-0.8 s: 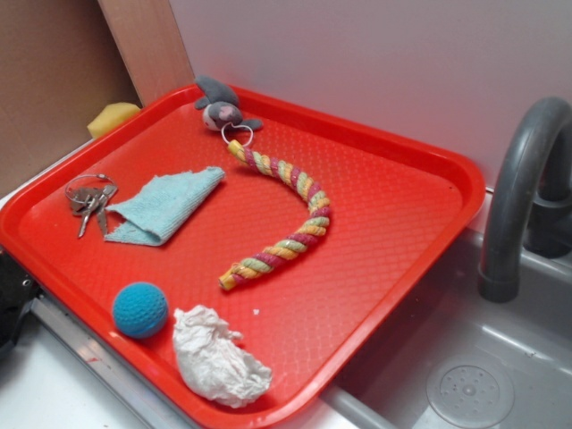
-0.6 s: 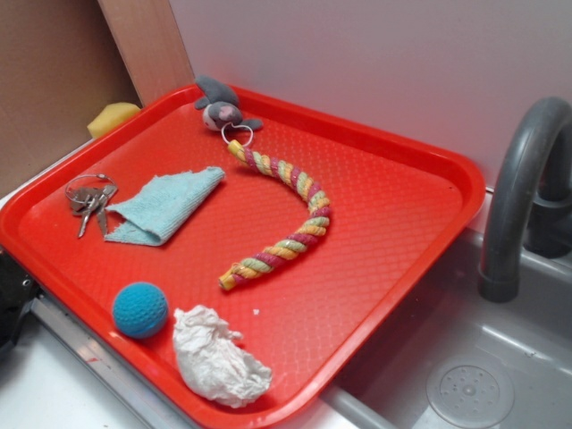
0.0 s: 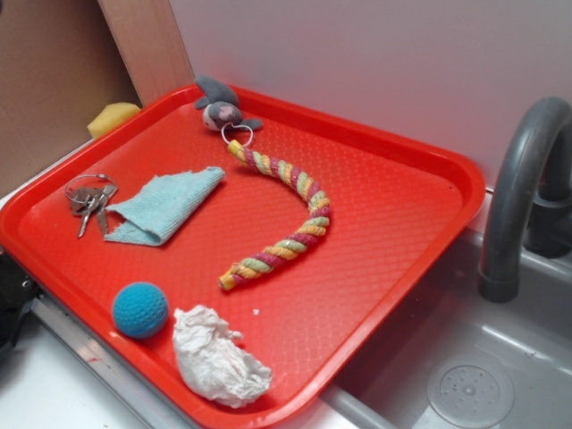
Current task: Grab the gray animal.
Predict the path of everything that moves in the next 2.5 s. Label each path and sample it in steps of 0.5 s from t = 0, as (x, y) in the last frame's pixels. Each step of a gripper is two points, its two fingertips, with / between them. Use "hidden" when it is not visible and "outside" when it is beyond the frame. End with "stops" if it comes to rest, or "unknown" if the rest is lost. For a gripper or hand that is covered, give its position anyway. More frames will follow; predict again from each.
gray plush animal: (223, 106) (223, 106) (223, 106) (223, 106) (228, 107) (235, 111)
robot's right gripper: outside (15, 31)/(74, 7) (114, 62)/(163, 39) (153, 98)/(201, 84) (205, 115)/(248, 103) (222, 123)/(255, 121)

